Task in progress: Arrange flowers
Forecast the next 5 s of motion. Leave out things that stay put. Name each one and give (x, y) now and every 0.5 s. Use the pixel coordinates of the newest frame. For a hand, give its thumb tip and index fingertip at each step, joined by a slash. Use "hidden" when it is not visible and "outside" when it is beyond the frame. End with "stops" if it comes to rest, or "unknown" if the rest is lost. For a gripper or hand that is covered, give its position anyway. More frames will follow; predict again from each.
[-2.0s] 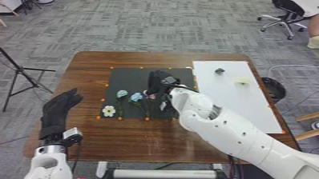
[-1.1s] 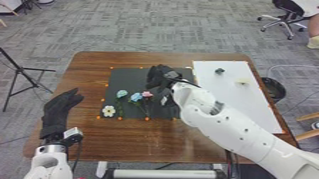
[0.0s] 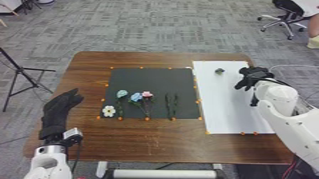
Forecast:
large cream flower: (242, 81) hidden (215, 65) (177, 89) (169, 92) (171, 92) (174, 90) stops
right hand: (236, 88)/(240, 73) (243, 91)/(241, 83) (221, 72)/(212, 63) (185, 94)/(174, 87) (175, 97)/(166, 91) (175, 97)/(167, 91) (176, 96)/(169, 88) (170, 83)/(169, 73) (189, 79)/(190, 68) (215, 79)/(217, 67) (218, 84)/(214, 76)

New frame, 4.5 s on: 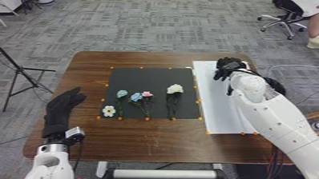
dark blue-gray flower: (219, 71) hidden (226, 64) (205, 81) (191, 93) (186, 99) (182, 103) stops
left hand: (80, 88)/(85, 97) (80, 88)/(85, 97) (80, 88)/(85, 97) (79, 88)/(85, 98) (80, 88)/(85, 98) (81, 88)/(86, 98) (82, 88)/(87, 97) (81, 87)/(85, 96) (81, 87)/(84, 94) (67, 83)/(77, 71) (64, 83)/(80, 70)
right hand: (215, 79)/(217, 67) (218, 84)/(214, 76) (229, 67)/(222, 61) (209, 85)/(202, 78) (195, 98)/(187, 90) (189, 102)/(182, 95) (184, 103)/(179, 96) (186, 86)/(179, 80) (188, 69)/(180, 64) (209, 61)/(208, 53) (215, 70)/(217, 60)

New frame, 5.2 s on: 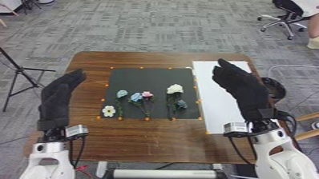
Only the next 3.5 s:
left hand: (66, 85)/(84, 75) (71, 86)/(90, 92) (79, 91)/(91, 97) (87, 95)/(91, 102) (91, 96)/(92, 104) (91, 94)/(93, 103) stops
right hand: (213, 77)/(215, 68) (205, 85)/(208, 77) (223, 81)/(221, 83) (241, 77)/(234, 90) (243, 77)/(234, 93) (239, 79)/(231, 93) (239, 79)/(230, 94) (237, 79)/(229, 94)

